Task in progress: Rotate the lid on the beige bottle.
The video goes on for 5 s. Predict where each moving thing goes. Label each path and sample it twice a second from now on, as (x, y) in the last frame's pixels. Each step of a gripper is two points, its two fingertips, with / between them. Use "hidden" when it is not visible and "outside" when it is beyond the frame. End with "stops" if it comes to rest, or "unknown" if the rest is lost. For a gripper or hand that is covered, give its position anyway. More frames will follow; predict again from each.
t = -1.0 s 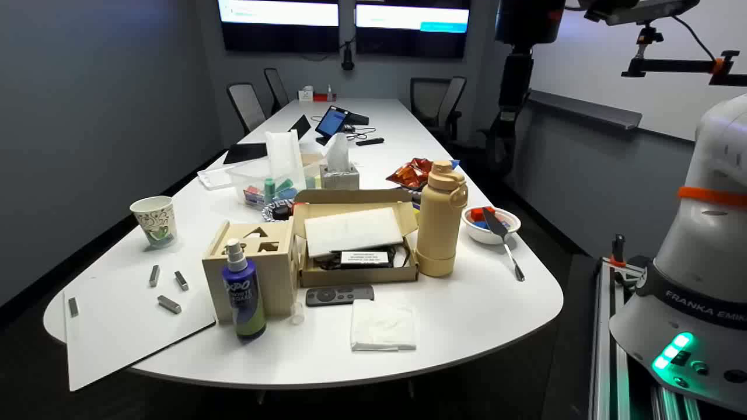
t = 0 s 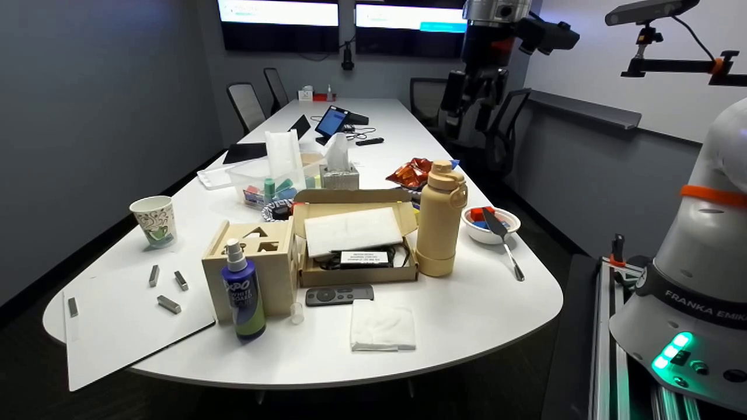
gripper: (479, 131)/(454, 139) (471, 148)/(441, 155) (468, 158)/(437, 164) (465, 164)/(435, 170) (461, 166)/(432, 172) (456, 167)/(430, 171) (450, 169)/(434, 171) stops

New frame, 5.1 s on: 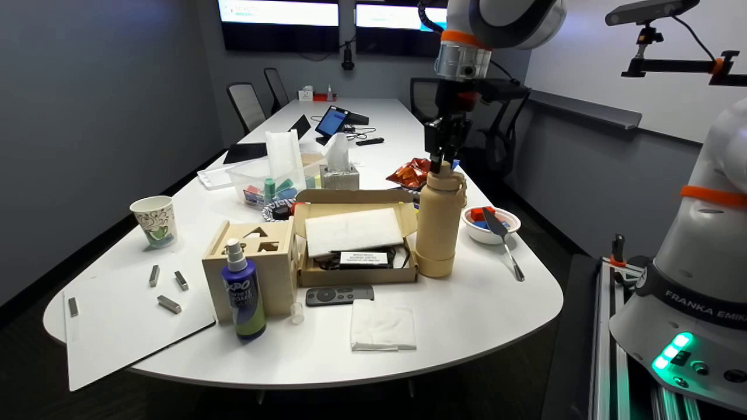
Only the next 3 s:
gripper: (446, 169)/(435, 173) (446, 169)/(438, 174) (447, 170)/(442, 175) (450, 170)/(448, 176) (448, 171)/(450, 176) (448, 171)/(453, 176) (450, 174)/(458, 181)

